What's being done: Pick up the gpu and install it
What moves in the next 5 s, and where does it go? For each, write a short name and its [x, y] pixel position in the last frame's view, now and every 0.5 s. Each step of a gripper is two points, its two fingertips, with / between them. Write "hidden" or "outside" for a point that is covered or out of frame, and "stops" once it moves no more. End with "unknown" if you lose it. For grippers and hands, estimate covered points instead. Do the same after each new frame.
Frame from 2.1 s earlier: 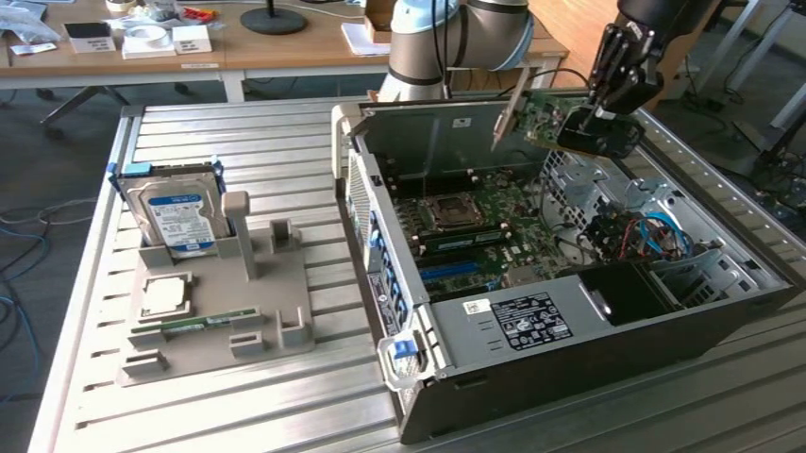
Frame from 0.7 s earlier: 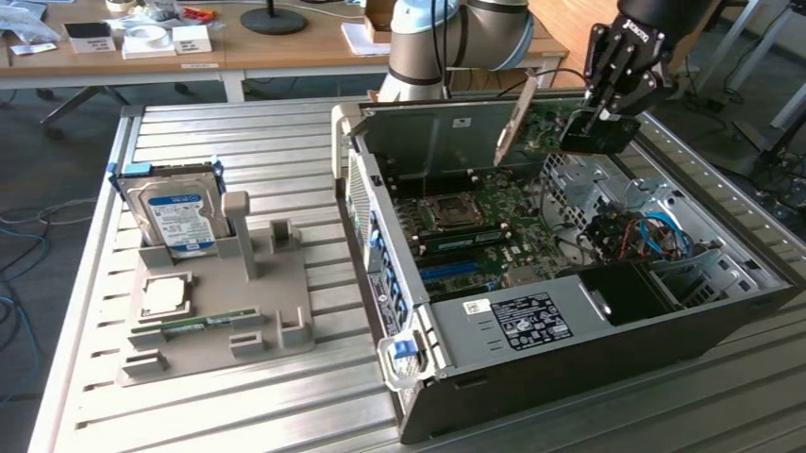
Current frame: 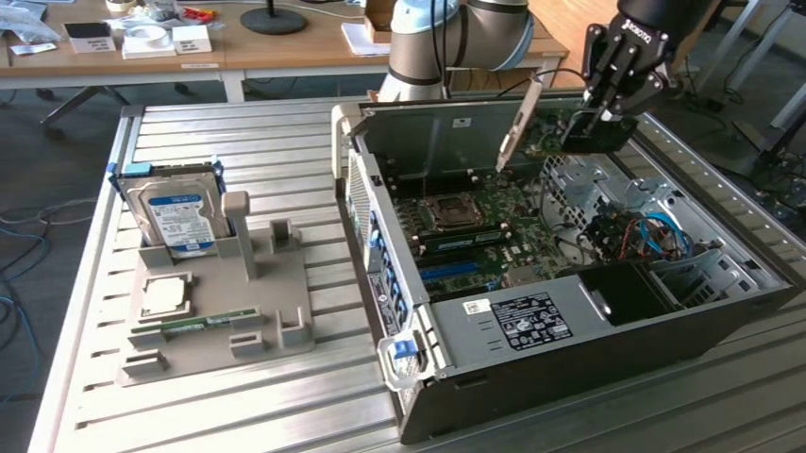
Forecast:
green graphics card with black cooler: [568, 128] [568, 129] [568, 130] [568, 132] [563, 135] [559, 138] [558, 138] [556, 141] [554, 144] stops
black two-finger gripper: [597, 125]/[592, 117] [597, 125]/[592, 118] [597, 126]/[592, 119] [597, 127]/[592, 119] [591, 130]/[586, 122] [587, 132]/[581, 125] [586, 133]/[581, 126] [584, 136]/[579, 129] [581, 140]/[576, 132] stops

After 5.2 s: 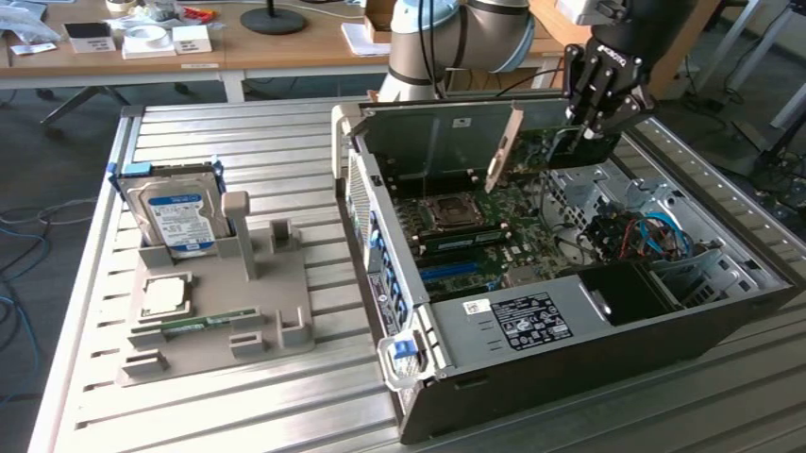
green graphics card with black cooler: [552, 147] [549, 148] [546, 149] [543, 149] [540, 150] [534, 151] [531, 151] [528, 151] stops
black two-finger gripper: [579, 143]/[574, 136] [576, 144]/[571, 136] [573, 144]/[569, 137] [570, 144]/[566, 137] [567, 145]/[563, 137] [560, 145]/[557, 137] [557, 145]/[553, 138] [555, 146]/[551, 139] stops

